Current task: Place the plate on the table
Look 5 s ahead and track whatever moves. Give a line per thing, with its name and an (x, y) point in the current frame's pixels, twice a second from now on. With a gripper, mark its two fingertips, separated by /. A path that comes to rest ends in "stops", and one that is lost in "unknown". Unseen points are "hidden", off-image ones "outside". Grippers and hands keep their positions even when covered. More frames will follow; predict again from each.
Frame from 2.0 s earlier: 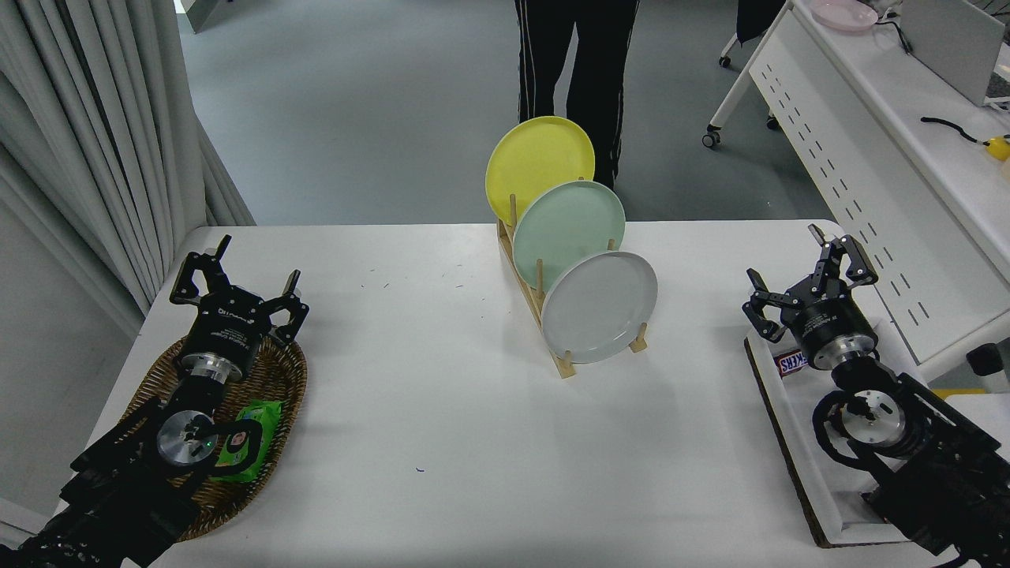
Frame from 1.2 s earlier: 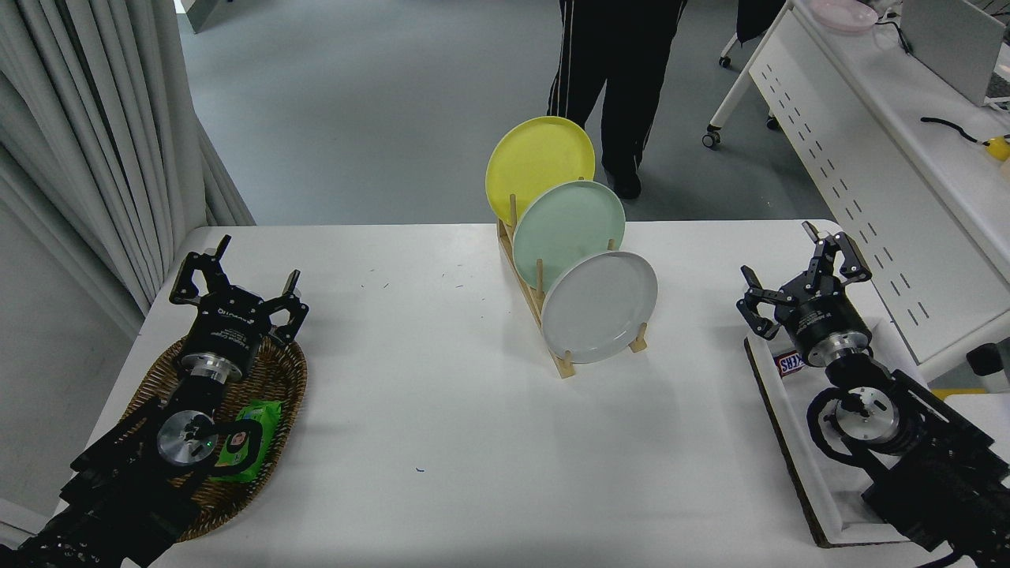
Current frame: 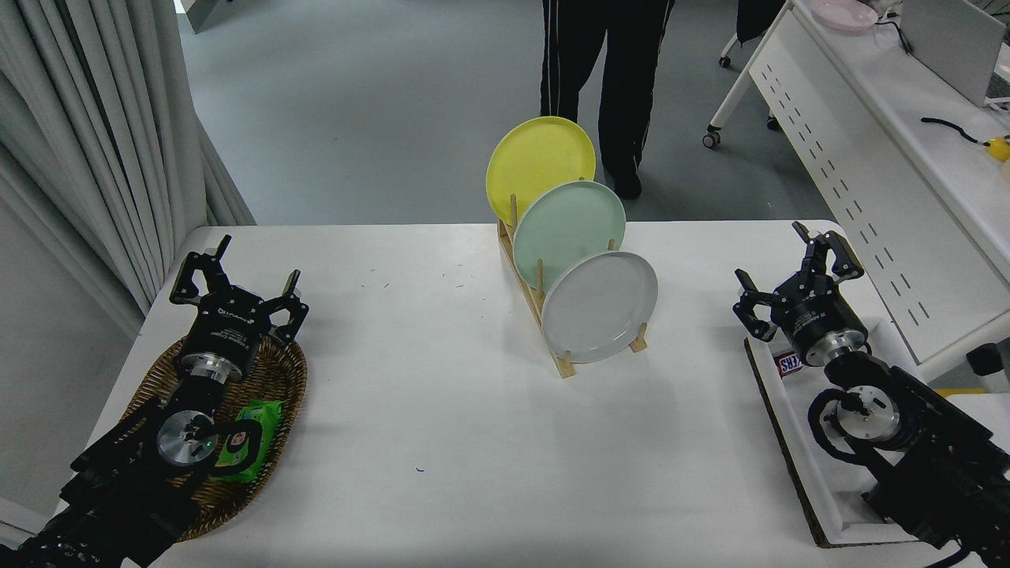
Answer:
robot's right gripper: (802, 225)/(749, 267) (744, 217)/(711, 269) (726, 209)/(699, 269) (704, 211)/(685, 275) (656, 222)/(647, 287) (614, 220)/(607, 284) (612, 232)/(609, 275) (608, 236)/(606, 267) (607, 240)/(605, 267) (606, 239)/(604, 259) (607, 242)/(605, 258)

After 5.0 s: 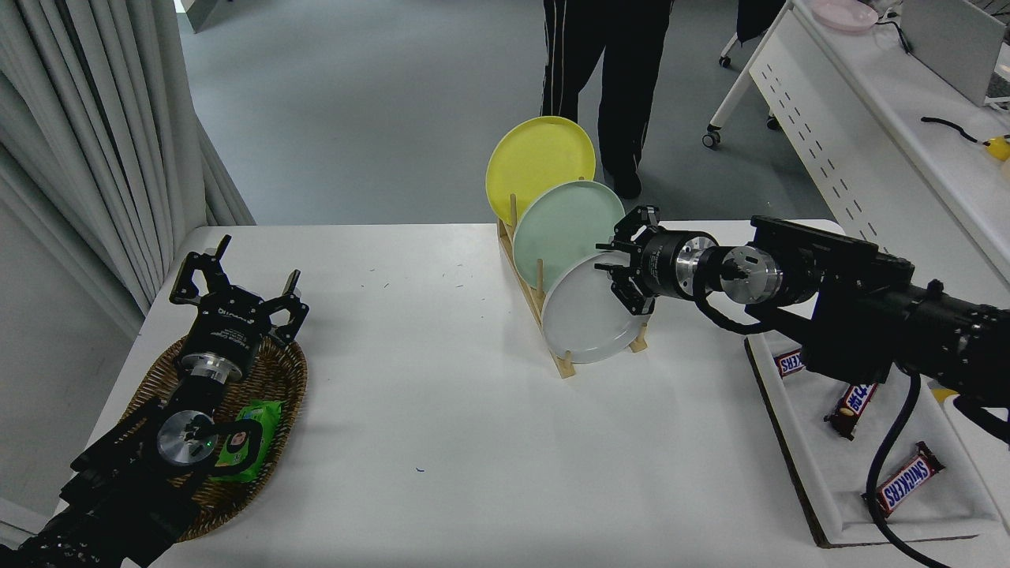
grey plate: (600, 308) (600, 308) (598, 308) (589, 308) (597, 301) (595, 276) (552, 251) (536, 313) (535, 369) (530, 427) (507, 458)
robot's right gripper: (607, 242)/(605, 258) (606, 242)/(605, 255) (607, 246)/(606, 252) (605, 247)/(605, 247) (616, 237)/(616, 237) (614, 205)/(614, 205) (585, 181)/(585, 181) (570, 248)/(570, 248) (589, 336)/(589, 336) (587, 399)/(587, 399) (565, 435)/(565, 435)

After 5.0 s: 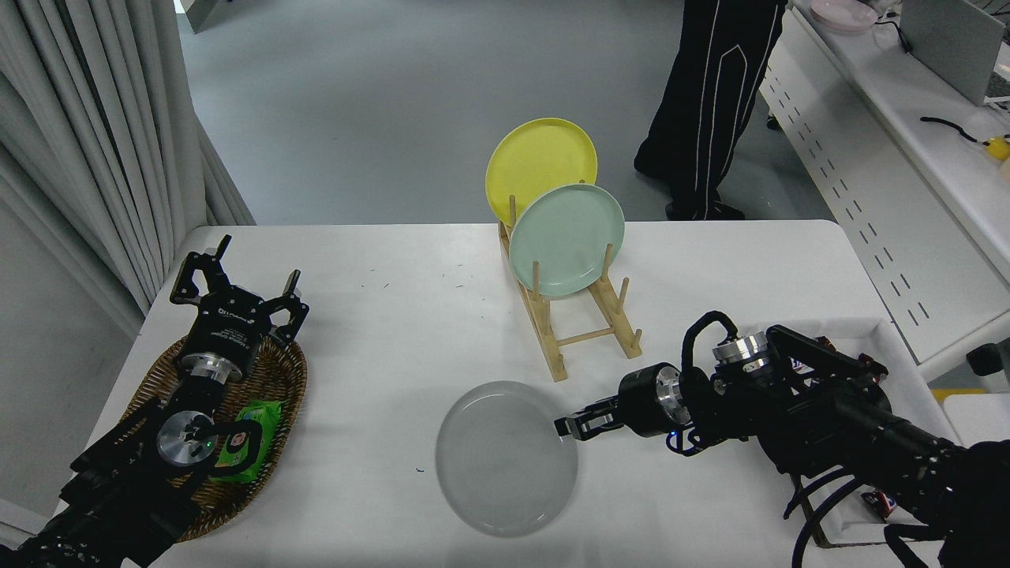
grey plate: (507, 459) (505, 486) stops
robot's right gripper: (565, 436)/(565, 436) (564, 465)/(564, 465) (572, 463)/(572, 463) (577, 461)/(577, 461) (603, 446)/(561, 465) (584, 397)/(546, 424) (555, 278)/(522, 321) (590, 151)/(552, 205) (743, 122)/(688, 178) (832, 180)/(767, 224) (806, 253)/(754, 297)

